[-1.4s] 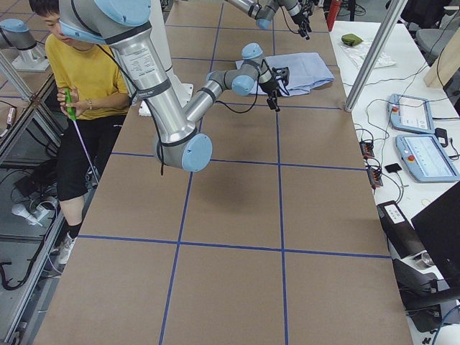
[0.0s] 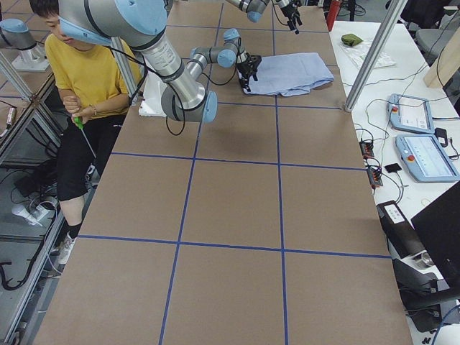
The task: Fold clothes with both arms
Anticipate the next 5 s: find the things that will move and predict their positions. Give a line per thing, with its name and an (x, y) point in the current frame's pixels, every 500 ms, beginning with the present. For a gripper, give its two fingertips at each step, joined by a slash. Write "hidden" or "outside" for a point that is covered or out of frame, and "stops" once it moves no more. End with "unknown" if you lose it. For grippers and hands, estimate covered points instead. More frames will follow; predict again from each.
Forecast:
light blue shirt: (287, 74) (287, 74) (287, 74) (287, 74) (287, 74) (288, 75) (287, 77) (284, 79) (280, 83) (275, 86) (275, 86)
robot's left gripper: (300, 27)/(297, 35) (298, 29)/(295, 36) (298, 29)/(295, 36) (298, 29)/(295, 37) (298, 29)/(295, 37) (298, 29)/(295, 36) (296, 30)/(293, 36) (287, 32)/(285, 37) (260, 41)/(260, 42) (238, 62)/(242, 62) (223, 78)/(228, 80)
robot's right gripper: (255, 83)/(249, 92) (254, 88)/(249, 96) (252, 88)/(248, 96) (251, 89)/(247, 95) (249, 90)/(248, 92) (252, 89)/(252, 89) (256, 90)/(256, 90) (251, 95)/(251, 95) (241, 96)/(241, 96) stops

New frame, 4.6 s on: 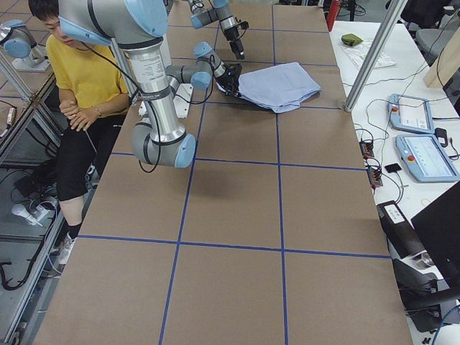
light blue shirt: (275, 86) (275, 86) (275, 86) (274, 86) (274, 86) (268, 88) (263, 90) (258, 92) (253, 93) (257, 92) (261, 92)
robot's left gripper: (235, 64)/(240, 65) (222, 79)/(227, 81) (218, 82)/(223, 84) (217, 83)/(221, 86) (218, 85)/(219, 85) (217, 77)/(217, 77) (214, 63)/(214, 63) (213, 58)/(213, 58) (228, 49)/(228, 49) (253, 46)/(253, 46) (271, 57)/(271, 57)
robot's right gripper: (240, 96)/(240, 96) (240, 96)/(240, 96) (240, 96)/(240, 96) (240, 96)/(240, 96) (240, 97)/(240, 97) (237, 102)/(237, 102) (214, 97)/(213, 98) (209, 82)/(209, 82) (234, 74)/(234, 75) (260, 73)/(259, 73) (280, 81)/(280, 81)

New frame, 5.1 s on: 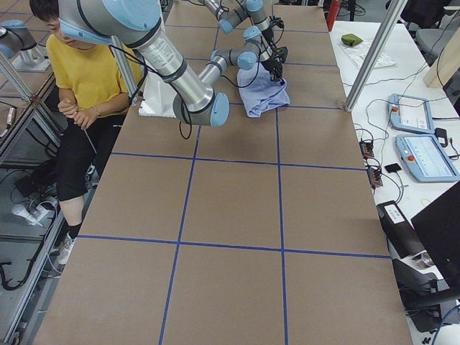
robot's left gripper: (274, 59)/(274, 59) (281, 65)/(281, 65) (282, 67)/(282, 67) (283, 63)/(284, 67) (284, 49)/(283, 57) (279, 32)/(276, 40) (275, 5)/(268, 13) outside outside outside outside
robot's right gripper: (283, 83)/(283, 84) (286, 91)/(286, 91) (286, 93)/(286, 93) (289, 85)/(288, 91) (290, 73)/(289, 84) (287, 78)/(288, 89) (283, 106)/(290, 120) (263, 163)/(274, 182) (225, 204)/(230, 228) (220, 214)/(224, 239) (222, 214)/(227, 238)

